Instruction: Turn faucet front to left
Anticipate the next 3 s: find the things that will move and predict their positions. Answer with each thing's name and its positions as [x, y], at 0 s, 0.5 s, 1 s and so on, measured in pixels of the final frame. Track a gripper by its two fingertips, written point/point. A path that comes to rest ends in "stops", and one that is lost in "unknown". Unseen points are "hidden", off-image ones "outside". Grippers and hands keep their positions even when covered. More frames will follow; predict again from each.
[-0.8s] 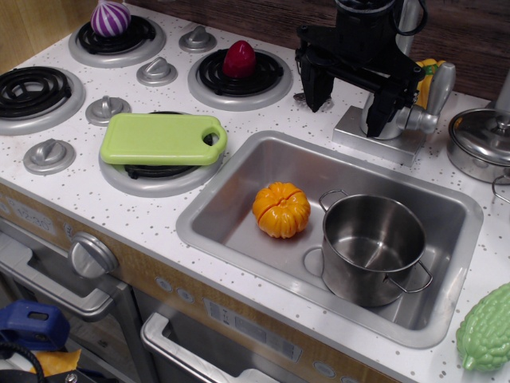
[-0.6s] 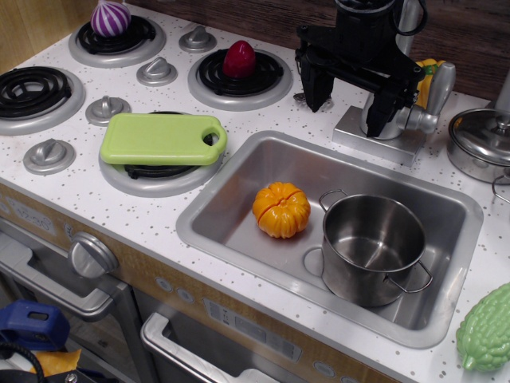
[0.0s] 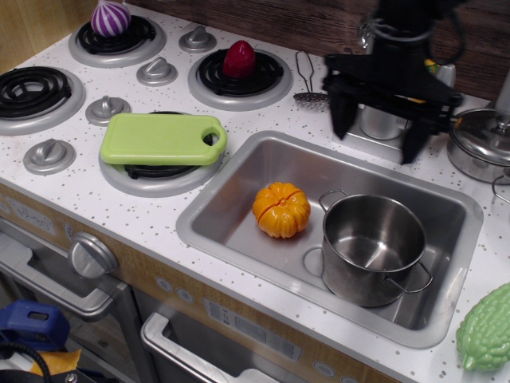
silver faucet spout: [390, 36] [390, 36] [388, 36] [370, 26] [361, 19] [367, 18] [373, 16]
black gripper: [340, 139]/[405, 164] [380, 126]/[446, 149] [399, 101]/[464, 128] [364, 79]/[420, 107] [338, 64]/[386, 92] [324, 59]/[367, 85] [310, 53]/[347, 79]

